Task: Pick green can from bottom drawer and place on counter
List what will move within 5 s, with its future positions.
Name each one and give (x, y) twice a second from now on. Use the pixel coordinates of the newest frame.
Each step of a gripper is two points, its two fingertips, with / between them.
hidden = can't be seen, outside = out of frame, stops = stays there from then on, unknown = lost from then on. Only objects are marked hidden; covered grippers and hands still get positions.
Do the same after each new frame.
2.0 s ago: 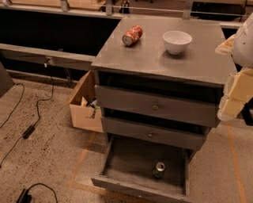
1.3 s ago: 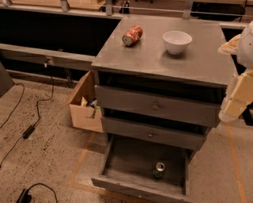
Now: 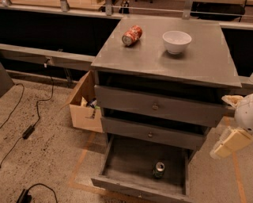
robot gripper: (212, 155)/(223, 98) (208, 159)/(219, 103) (193, 168)/(207, 119) (179, 172)/(194, 126) (173, 174)/(186, 131) (169, 176)/(182, 136) (168, 178)/(183, 141) (166, 181)/(181, 147) (165, 183)/(179, 151) (164, 185)/(176, 154) (162, 185)/(174, 155)

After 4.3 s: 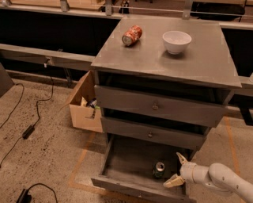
green can: (159, 170) (159, 170) (159, 170) (159, 170) (159, 170) (159, 170) (160, 170) (163, 171) (169, 168) (177, 159) (181, 154)
robot gripper: (164, 185)/(177, 153) (162, 185)/(175, 155) (160, 185)/(173, 157) (158, 184)/(170, 159) (157, 181)/(166, 161) (155, 178)/(163, 163) (156, 176)/(163, 164) (158, 175)/(165, 165) (163, 172)/(171, 161) (172, 164)/(180, 151) (177, 159)/(185, 146)

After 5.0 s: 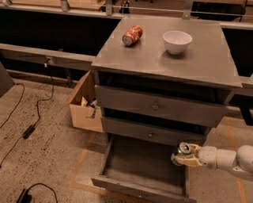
green can: (181, 154) (184, 145) (186, 136) (189, 126) (192, 115) (199, 102) (211, 82) (215, 73) (213, 63) (212, 50) (211, 48)
robot gripper: (177, 159)/(185, 146) (179, 150)/(187, 135) (180, 142)/(190, 125) (182, 132)/(193, 115) (185, 121)/(197, 104) (192, 108)/(205, 91) (204, 87)/(218, 71) (208, 76)/(221, 62) (206, 64)/(219, 52) (204, 52)/(218, 41) (203, 51)/(217, 39)

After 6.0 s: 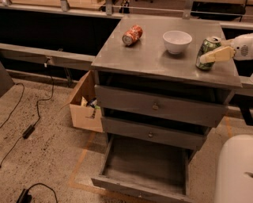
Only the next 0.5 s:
robot gripper: (201, 59)/(215, 42) (219, 54)/(241, 37)

